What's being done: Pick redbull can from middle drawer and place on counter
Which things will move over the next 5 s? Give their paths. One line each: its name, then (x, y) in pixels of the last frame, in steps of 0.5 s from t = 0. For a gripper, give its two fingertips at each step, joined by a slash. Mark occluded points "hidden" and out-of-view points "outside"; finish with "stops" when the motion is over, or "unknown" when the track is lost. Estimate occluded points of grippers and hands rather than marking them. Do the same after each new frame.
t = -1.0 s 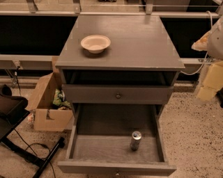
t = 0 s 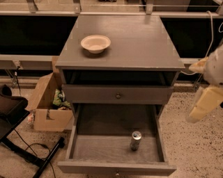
silver Red Bull can: (136, 141) (136, 141) (136, 141) (136, 141) (136, 141) (136, 141) (136, 141) (136, 141) (136, 141) (134, 141) (131, 141)
robot gripper with yellow fingers: (190, 68)/(189, 120) (176, 79)/(171, 124) (162, 89)/(154, 128) (152, 97)/(144, 131) (153, 101)/(147, 133) (153, 104)/(150, 135) (150, 107)/(152, 137) (144, 115)/(148, 145) (139, 122)/(145, 153) (134, 129)/(137, 147) (128, 132)/(130, 144)

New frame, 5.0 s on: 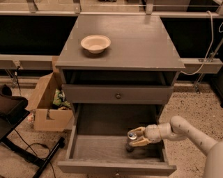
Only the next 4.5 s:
silver Red Bull can: (131, 141) (129, 133) (132, 116) (137, 91) (143, 63) (146, 43) (148, 37) (149, 39) stops
robot gripper with yellow fingers: (128, 132)/(130, 144) (127, 124)/(127, 136) (129, 106)/(129, 118) (134, 80)/(133, 92) (140, 51)/(137, 62) (142, 31)/(139, 40) (144, 27)/(141, 33) (145, 30)/(142, 35) (145, 32)/(143, 36) (146, 32)/(143, 36)

